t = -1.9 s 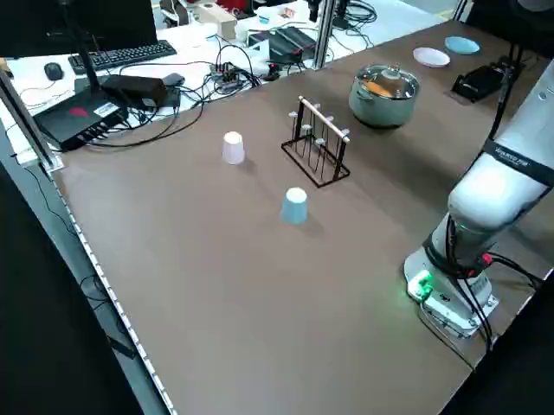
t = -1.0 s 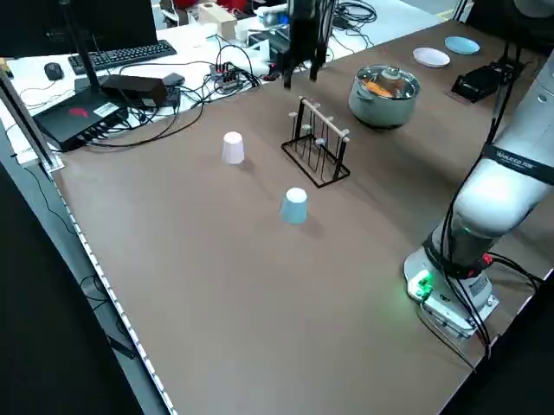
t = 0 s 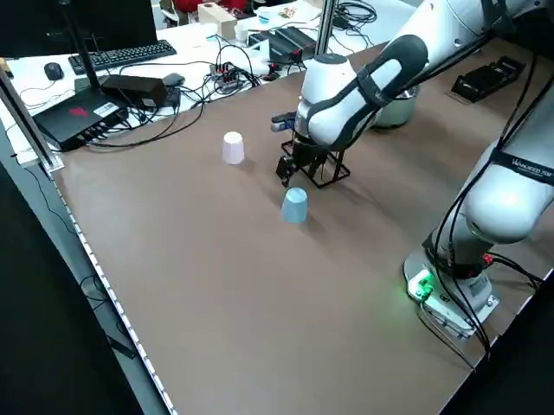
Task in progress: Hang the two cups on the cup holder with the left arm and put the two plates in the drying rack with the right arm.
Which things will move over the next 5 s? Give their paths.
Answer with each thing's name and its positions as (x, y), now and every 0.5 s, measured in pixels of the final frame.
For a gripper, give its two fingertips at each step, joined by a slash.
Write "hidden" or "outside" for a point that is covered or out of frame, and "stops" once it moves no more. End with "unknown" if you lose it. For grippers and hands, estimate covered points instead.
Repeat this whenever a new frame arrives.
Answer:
light blue cup: (294, 206) (295, 205) (296, 205) (296, 203) (293, 198) (293, 125) (298, 120) (304, 121) (308, 123) (306, 132) (304, 138)
left gripper: (285, 186)/(312, 177) (285, 193)/(310, 184) (286, 201)/(308, 190) (286, 203)/(305, 192) (283, 196)/(302, 185) (281, 123)/(300, 111) (286, 119)/(304, 107) (293, 120)/(308, 107) (297, 122)/(311, 109) (295, 125)/(311, 115) (279, 122)/(297, 114)

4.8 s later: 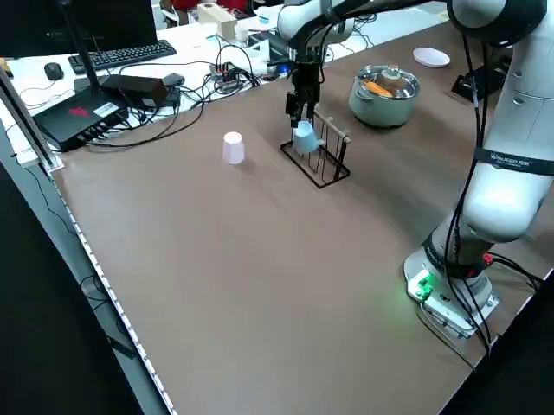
pale pink cup: (233, 148) (233, 148) (233, 148) (233, 148) (233, 148) (233, 145) (235, 137) (241, 128) (262, 122) (283, 115) (294, 114)
light blue plate: hidden hidden hidden (509, 51) (509, 57) (508, 61) hidden hidden hidden hidden (507, 65)
left gripper: (294, 127)/(311, 118) (256, 115)/(276, 106) (233, 129)/(256, 120) (224, 142)/(248, 134) (223, 142)/(245, 135) (223, 139)/(243, 132) (225, 132)/(242, 124) (231, 125)/(245, 115) (253, 119)/(265, 109) (274, 113)/(284, 102) (287, 111)/(296, 100)
right gripper: outside outside outside (506, 39)/(511, 42) (506, 45)/(510, 48) (503, 47)/(509, 51) (495, 42)/(507, 48) (486, 39)/(501, 46) (470, 42)/(481, 48) (454, 45)/(461, 51) (451, 42)/(456, 47)

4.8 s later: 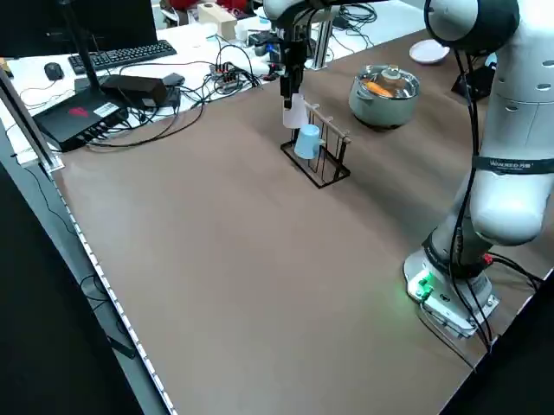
pale pink cup: (295, 112) (292, 118) (288, 125) stops
pale pink plate: (429, 51) hidden hidden hidden (506, 57) (504, 59) stops
left gripper: (287, 109)/(296, 98) (286, 115)/(296, 104) (285, 120)/(296, 111) (276, 100)/(294, 93) (266, 75)/(291, 71) (281, 49)/(309, 46) (300, 23)/(330, 20) stops
right gripper: (445, 47)/(449, 52) (461, 35)/(465, 40) (477, 23)/(482, 28) (490, 31)/(494, 35) (502, 43)/(507, 46) (502, 46)/(506, 49) (499, 47)/(504, 50) (494, 47)/(506, 50) (491, 47)/(508, 50) outside outside

